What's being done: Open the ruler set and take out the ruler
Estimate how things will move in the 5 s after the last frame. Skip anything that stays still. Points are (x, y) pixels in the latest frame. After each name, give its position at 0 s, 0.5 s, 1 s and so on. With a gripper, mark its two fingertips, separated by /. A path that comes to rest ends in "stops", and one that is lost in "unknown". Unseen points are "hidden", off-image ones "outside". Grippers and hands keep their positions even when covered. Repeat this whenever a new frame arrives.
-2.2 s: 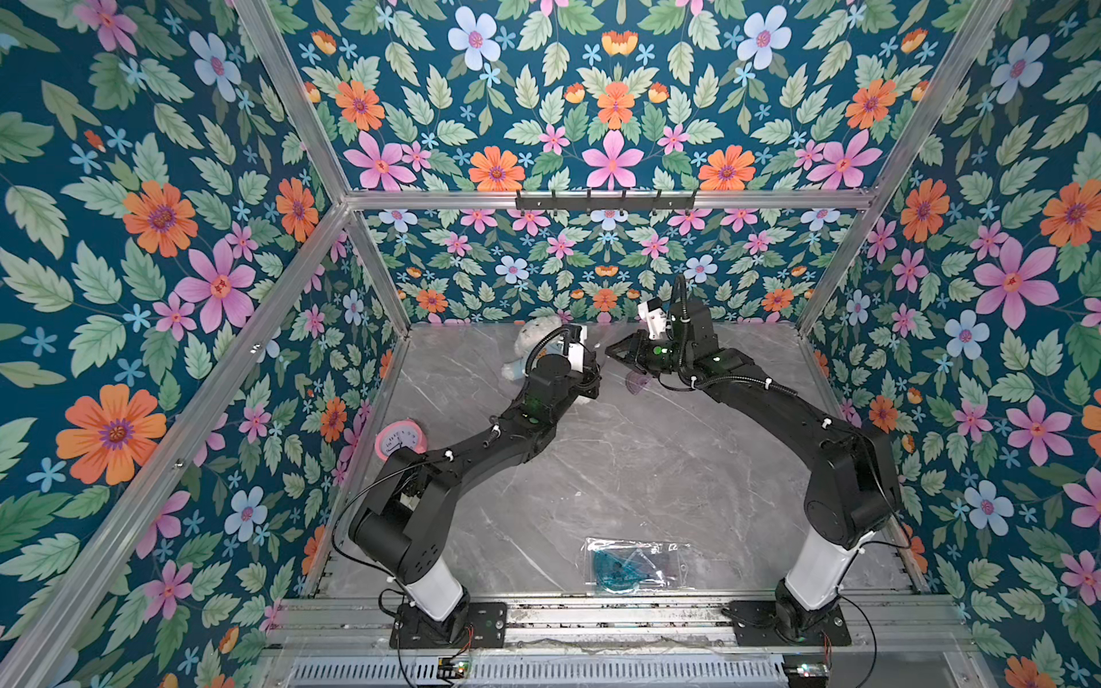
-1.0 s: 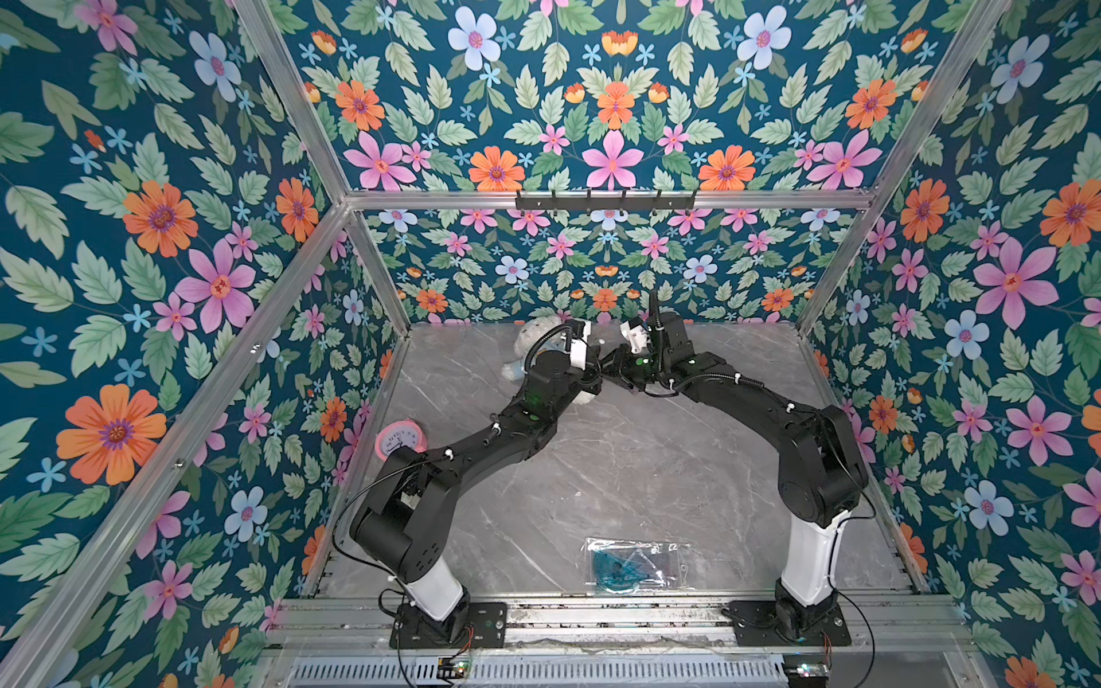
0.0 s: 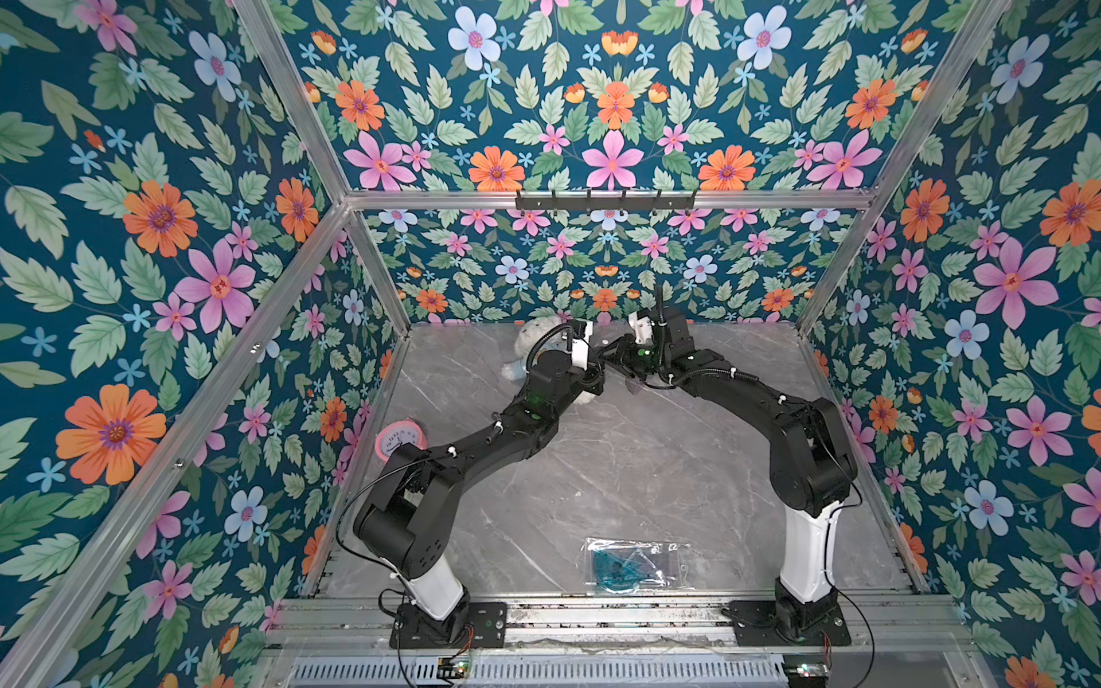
narrow purple triangle ruler: hidden hidden hidden hidden (616, 354) (645, 354) (669, 360) (678, 373) (681, 387) stops
robot's right gripper: (598, 353)/(604, 358) (601, 351)/(603, 352) (605, 352)/(606, 352) (612, 350)/(612, 350) (626, 342)/(627, 342) (664, 345)/(664, 345) (684, 349)/(684, 349) (686, 363)/(686, 363) (689, 377)/(689, 378) (694, 372)/(700, 380) (659, 333)/(664, 336)

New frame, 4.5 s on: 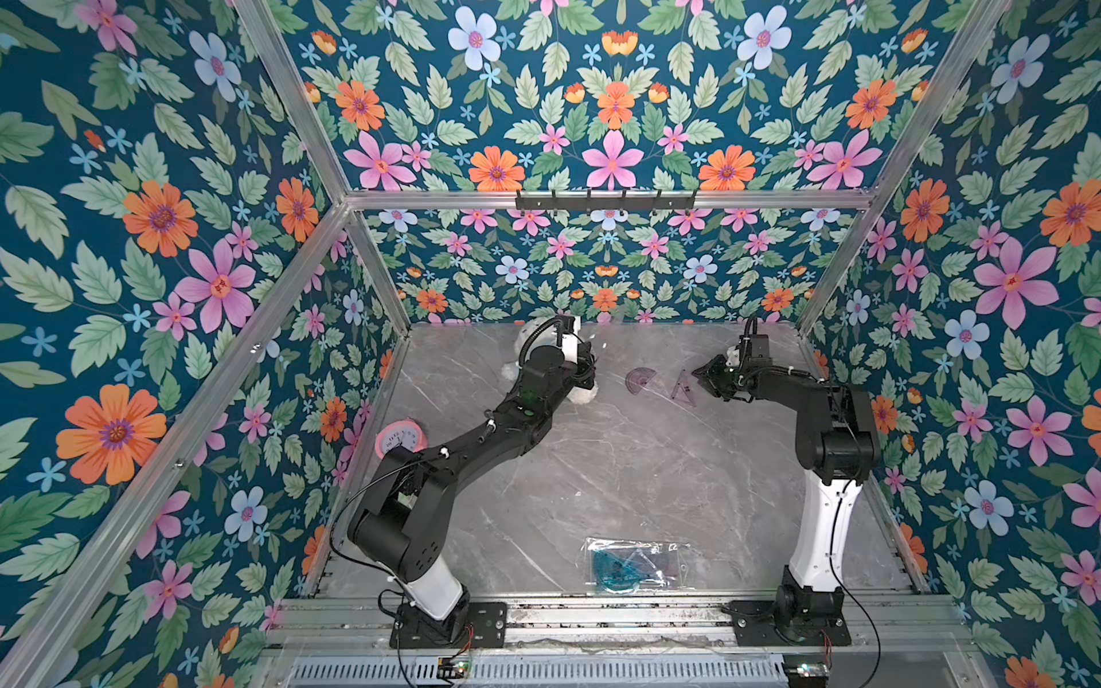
robot's right gripper: (694, 372)/(700, 380) (659, 333)/(664, 336) (622, 339)/(624, 341) (609, 350)/(611, 351) (606, 359)/(610, 362) (604, 364)/(609, 368) (601, 364)/(606, 369) (599, 367)/(602, 370) (600, 368)/(601, 369) (609, 362)/(610, 363) (628, 363)/(628, 363)

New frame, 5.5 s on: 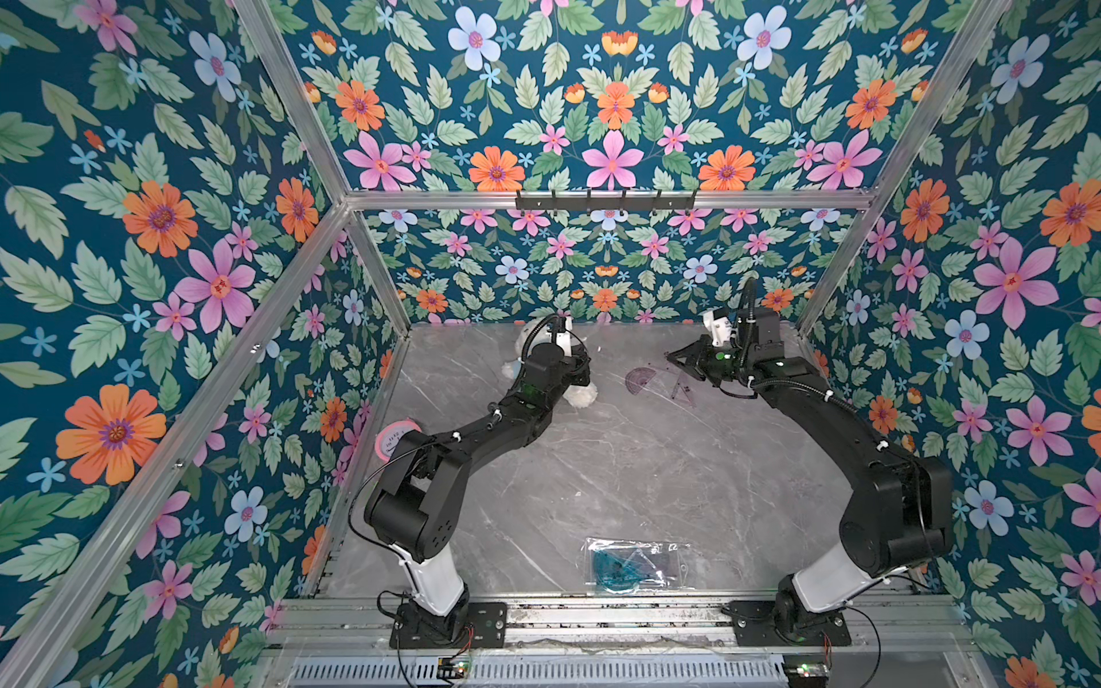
wide purple triangle ruler: (662, 370) (703, 385) (718, 386) (721, 385) (721, 385) (721, 385) (721, 385) hidden (721, 385) stops
robot's left gripper: (580, 347)/(581, 347) (530, 346)/(531, 346) (506, 369)/(507, 369) (498, 377)/(499, 376) (497, 387)/(497, 387) (492, 418)/(493, 417) (481, 441)/(497, 427) (490, 424)/(524, 410) (591, 448)/(624, 478) (633, 508)/(640, 558) (652, 544)/(650, 597)
robot's right gripper: (669, 357)/(670, 357) (714, 378)/(715, 379) (725, 384)/(726, 385) (731, 382)/(733, 386) (734, 379)/(741, 392) (719, 364)/(729, 374) (699, 356)/(712, 365) (670, 383)/(690, 390) (686, 425)/(712, 437) (698, 433)/(726, 446) (705, 439)/(733, 452)

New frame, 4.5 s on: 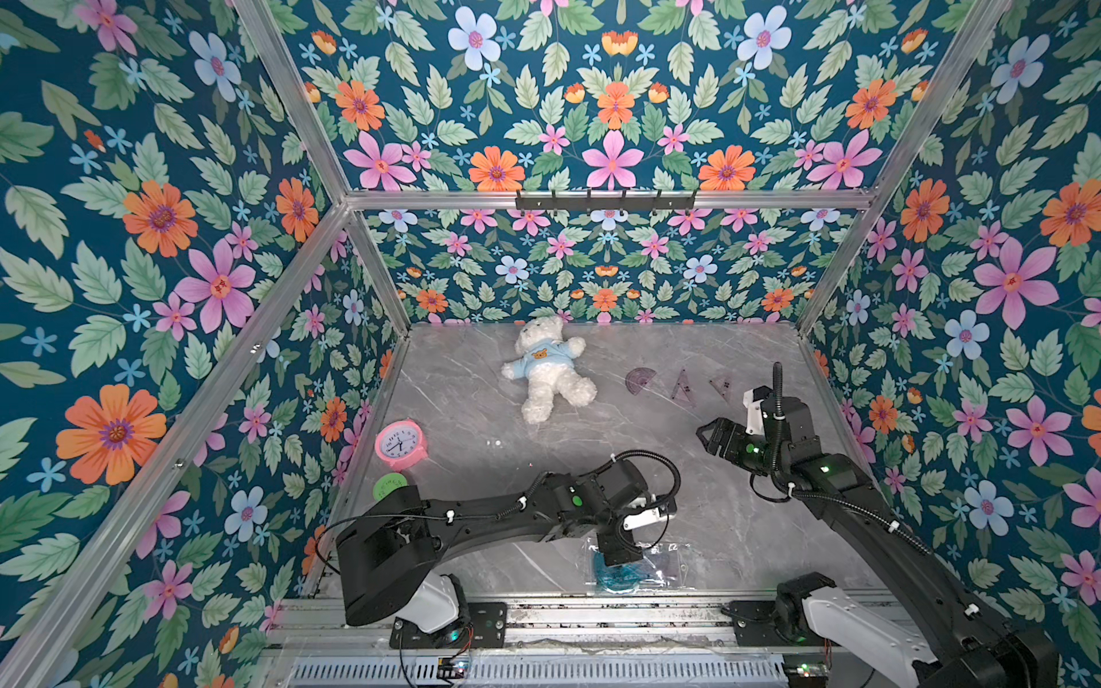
clear plastic pouch with teal rulers: (636, 566) (636, 566) (636, 566) (628, 541) (615, 511) (605, 499) (606, 494) (606, 494) (605, 494) (603, 497) (599, 504)
purple straight ruler: (635, 561) hidden hidden hidden hidden (602, 492) stops
robot's left gripper: (630, 504)/(639, 554) (652, 544)/(650, 597) (637, 544)/(637, 595) (623, 527)/(628, 569) (614, 478)/(630, 506) (596, 475)/(620, 498) (593, 464)/(622, 489) (581, 458)/(604, 472) (583, 463)/(603, 475) (589, 466)/(605, 476) (591, 468)/(605, 476)
robot's right gripper: (697, 432)/(726, 445) (705, 439)/(733, 451) (705, 445)/(734, 457) (705, 444)/(733, 456) (705, 446)/(732, 458) (696, 446)/(723, 458) (679, 443)/(702, 452) (652, 454)/(667, 462) (629, 452)/(641, 461) (621, 456)/(631, 463) (616, 460)/(623, 466)

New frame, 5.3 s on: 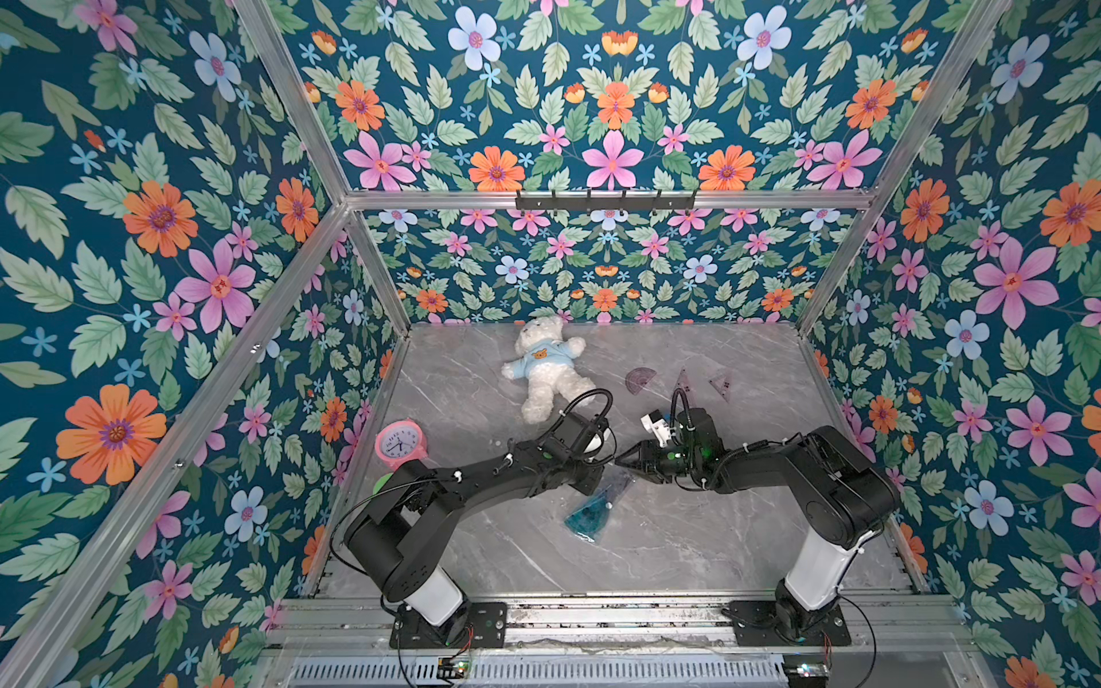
clear plastic pouch with teal rulers: (599, 504) (597, 509) (597, 509) (595, 513) (598, 516) (602, 518) (607, 504) (623, 456) (638, 418) (635, 413) (632, 409)
robot's left gripper: (593, 472)/(599, 476) (591, 506)/(596, 509) (556, 520)/(578, 531) (551, 543)/(573, 554) (552, 543)/(572, 552) (576, 525)/(596, 534) (566, 497)/(598, 513) (575, 426)/(616, 449) (601, 417)/(641, 445) (621, 405)/(662, 428) (618, 399)/(649, 411)
robot's right gripper: (616, 461)/(624, 468) (617, 465)/(625, 472) (615, 464)/(624, 471) (610, 467)/(619, 473) (606, 474)/(615, 480) (604, 483)/(611, 488) (609, 475)/(611, 475) (624, 420)/(625, 420) (645, 386)/(647, 386) (644, 375)/(645, 376) (640, 375)/(642, 375)

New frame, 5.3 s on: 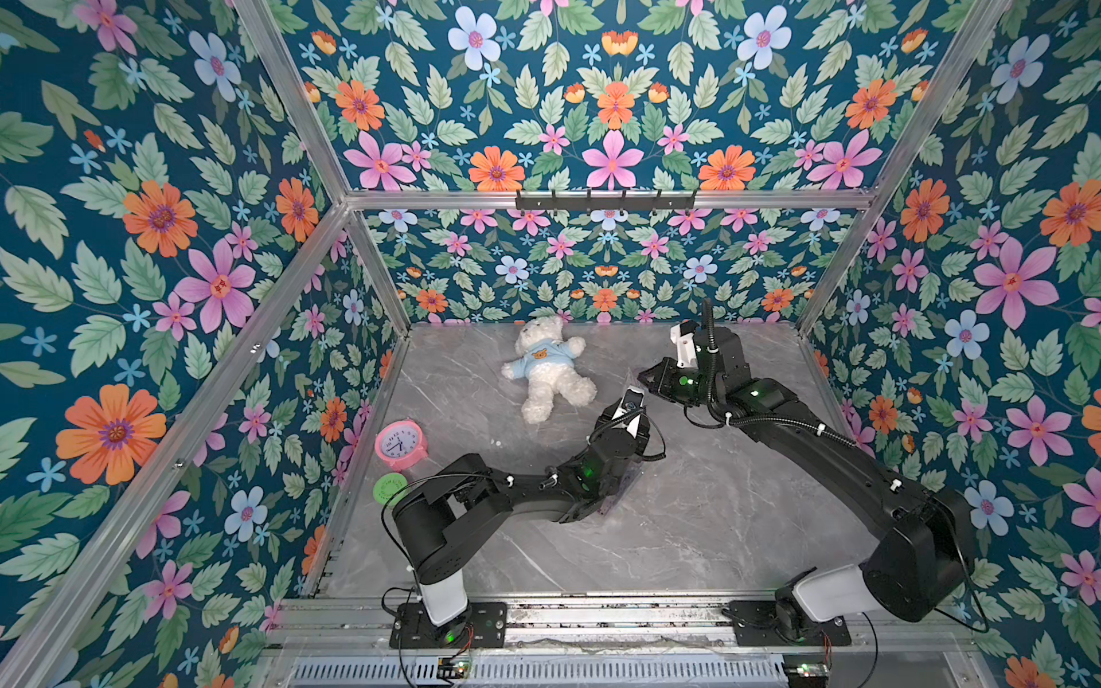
clear plastic pouch with teal rulers: (630, 406) (630, 406) (628, 406) (626, 396) (631, 394) (631, 394) (635, 392) (638, 390) (638, 389) (642, 378) (649, 365)
robot's left gripper: (620, 400)/(642, 408) (623, 403)/(640, 410) (630, 405)/(632, 406) (620, 394)/(623, 395) (626, 399)/(627, 401) (627, 409)/(627, 411) (630, 407)/(630, 408) (634, 405)/(634, 406) (635, 406)/(635, 407) (622, 381)/(629, 392) (613, 371)/(638, 388)
robot's right gripper: (639, 376)/(640, 377) (640, 375)/(642, 376) (639, 374)/(642, 376) (662, 366)/(673, 371) (665, 395)/(670, 389) (658, 403)/(661, 394) (644, 401)/(646, 394) (631, 395)/(631, 393) (628, 391)/(628, 391) (632, 376)/(632, 375) (643, 358)/(644, 358)

